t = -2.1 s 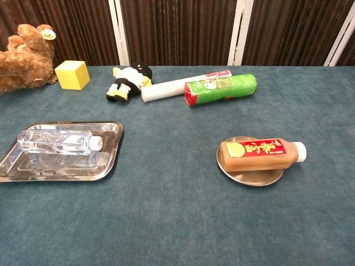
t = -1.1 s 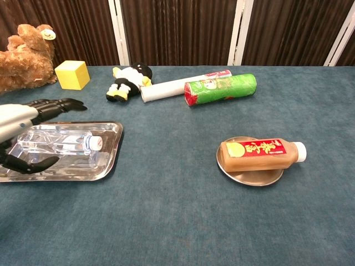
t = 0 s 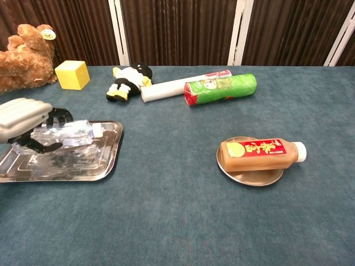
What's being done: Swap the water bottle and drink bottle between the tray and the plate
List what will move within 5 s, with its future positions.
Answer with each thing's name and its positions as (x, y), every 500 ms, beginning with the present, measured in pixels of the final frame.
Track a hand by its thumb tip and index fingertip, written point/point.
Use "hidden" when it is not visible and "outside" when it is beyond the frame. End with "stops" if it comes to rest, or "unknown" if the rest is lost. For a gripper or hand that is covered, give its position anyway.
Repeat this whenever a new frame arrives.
clear water bottle: (57, 137) (115, 106) (174, 113) (189, 119) (187, 108) stops
orange drink bottle with red label: (261, 155) (261, 155) (261, 155) (261, 155) (261, 155) (261, 155) (263, 156) (267, 155) (260, 153) (223, 183) (182, 201)
round metal plate: (250, 161) (250, 161) (250, 161) (250, 161) (250, 161) (250, 161) (252, 163) (249, 165) (223, 159) hidden (223, 159)
left robot hand: (61, 145)/(72, 120) (117, 115)/(125, 92) (176, 120)/(185, 99) (187, 127)/(198, 104) (163, 119)/(184, 83) (120, 124)/(144, 82) outside outside outside outside outside
right robot hand: outside outside outside outside outside (322, 183)/(291, 126) (262, 177)/(239, 126) (243, 173)/(235, 140) (234, 172)/(225, 136) (197, 211)/(178, 163) (161, 226)/(134, 169)

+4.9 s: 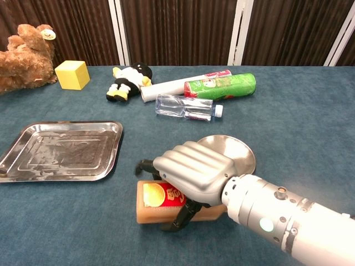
clear water bottle: (187, 108) (187, 108) (187, 108) (187, 108) (187, 108) (190, 111) (195, 125) (199, 124) (195, 109) (246, 134) (253, 160)
orange drink bottle with red label: (185, 200) (178, 202) (179, 201) (179, 202) (179, 203) (179, 203) (179, 206) (179, 209) stops
round metal plate: (223, 159) (223, 159) (223, 159) (223, 159) (223, 159) (223, 159) (225, 172) (230, 180) stops
green chip can: (220, 88) (220, 88) (220, 88) (220, 88) (220, 86) (223, 97) (221, 99) stops
right robot hand: (162, 228)/(137, 174) (163, 199)/(136, 137) (173, 148)/(156, 91) (176, 125)/(168, 78) (163, 120)/(161, 81) (160, 130)/(159, 92) (162, 130)/(166, 108) (164, 121)/(170, 103) (157, 110)/(161, 90) (197, 148)/(197, 130) (206, 175)/(204, 156)

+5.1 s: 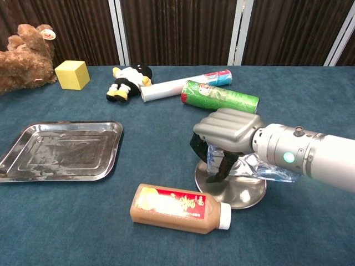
orange drink bottle with red label: (179, 209) (179, 209) (179, 209) (179, 209) (179, 209) (179, 209) (179, 209) (180, 205) (172, 179) (129, 136) (82, 122)
round metal plate: (230, 180) (230, 180) (230, 180) (230, 180) (230, 180) (230, 180) (230, 180) (230, 177) (231, 172) stops
left robot hand: outside outside outside outside (28, 166)/(65, 114) (93, 223)/(142, 167) (132, 239)/(178, 187) (151, 230)/(189, 185) (149, 198)/(180, 158) (110, 154)/(137, 118) (66, 138)/(89, 108)
right robot hand: (207, 181)/(206, 162) (204, 186)/(203, 168) (211, 184)/(176, 135) (217, 176)/(179, 117) (338, 155)/(313, 73) outside outside outside outside outside outside

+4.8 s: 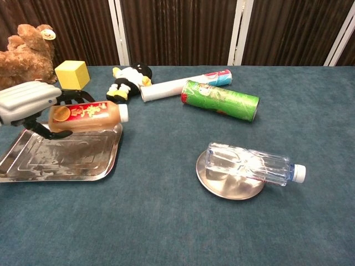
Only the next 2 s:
orange drink bottle with red label: (87, 116) (74, 131) (76, 137) (77, 141) (77, 141)
left robot hand: (72, 132)/(94, 102) (59, 146)/(82, 116) (45, 141)/(69, 102) (36, 138)/(61, 94) outside

